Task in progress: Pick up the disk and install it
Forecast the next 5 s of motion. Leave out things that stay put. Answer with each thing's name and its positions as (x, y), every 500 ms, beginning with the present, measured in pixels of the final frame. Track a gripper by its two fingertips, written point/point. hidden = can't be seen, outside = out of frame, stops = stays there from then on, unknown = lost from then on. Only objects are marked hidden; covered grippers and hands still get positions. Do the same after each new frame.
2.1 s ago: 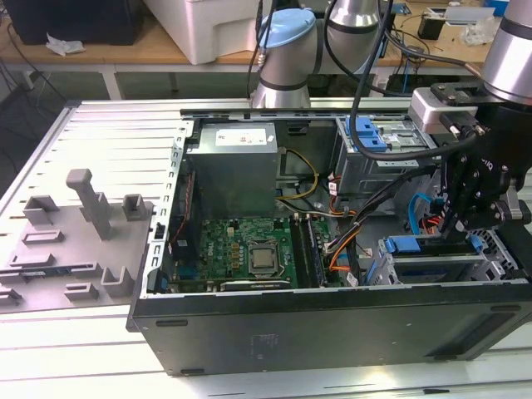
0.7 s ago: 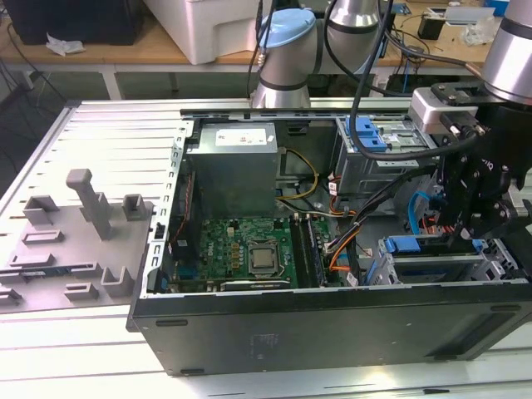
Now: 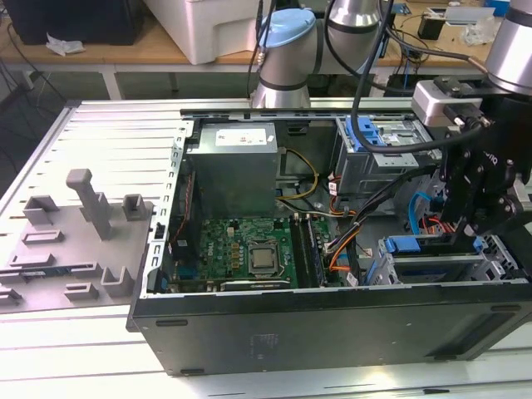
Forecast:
gripper: (451, 219)/(463, 239) (452, 218)/(464, 239) (452, 218)/(464, 239) (452, 218)/(465, 238) (455, 213)/(468, 233) (459, 208)/(472, 228) (462, 203)/(476, 223) stops

